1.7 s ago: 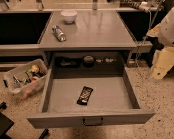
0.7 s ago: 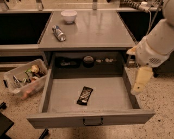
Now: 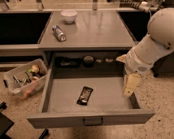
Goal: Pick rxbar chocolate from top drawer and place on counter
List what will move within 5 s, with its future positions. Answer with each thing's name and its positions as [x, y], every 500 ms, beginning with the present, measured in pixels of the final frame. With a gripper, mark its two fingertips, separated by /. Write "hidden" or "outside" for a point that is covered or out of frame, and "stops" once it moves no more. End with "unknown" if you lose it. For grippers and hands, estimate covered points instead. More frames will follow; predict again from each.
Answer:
robot gripper with yellow fingers: [125, 97]/[117, 59] [115, 104]/[107, 68] [105, 107]/[96, 73] [98, 108]/[90, 74] [96, 107]/[88, 74] [93, 103]/[86, 72] [90, 102]/[83, 71] [88, 103]/[81, 73] [87, 106]/[78, 76] [86, 108]/[77, 78] [87, 109]/[79, 80]

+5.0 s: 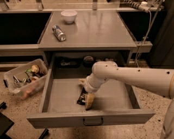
black rxbar chocolate bar: [85, 96] [85, 96] [85, 96] [85, 96] [85, 98] [85, 98] [85, 97] [85, 93] [86, 84] [88, 74] [88, 61]
robot gripper with yellow fingers: [87, 109]/[79, 80] [88, 110]/[80, 82] [88, 110]/[79, 85] [87, 109]/[79, 88] [86, 108]/[79, 94] [86, 108]/[80, 94] [86, 106]/[80, 94] [85, 101]/[81, 91] [85, 92]/[82, 81] [86, 82]/[82, 71] [87, 69]/[83, 58]

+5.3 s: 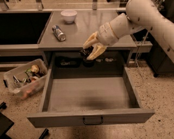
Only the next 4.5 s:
black rxbar chocolate bar: [89, 50] [88, 42] [87, 39] [92, 37] [99, 33] [100, 36] stops
robot gripper with yellow fingers: [88, 59]/[83, 48] [86, 49]/[82, 38] [86, 46]/[82, 34] [90, 43]/[87, 33] [97, 39]/[95, 29] [97, 41]/[96, 32] [98, 42]/[97, 33] [98, 42]/[98, 30] [98, 42]/[100, 23] [98, 43]/[101, 19]

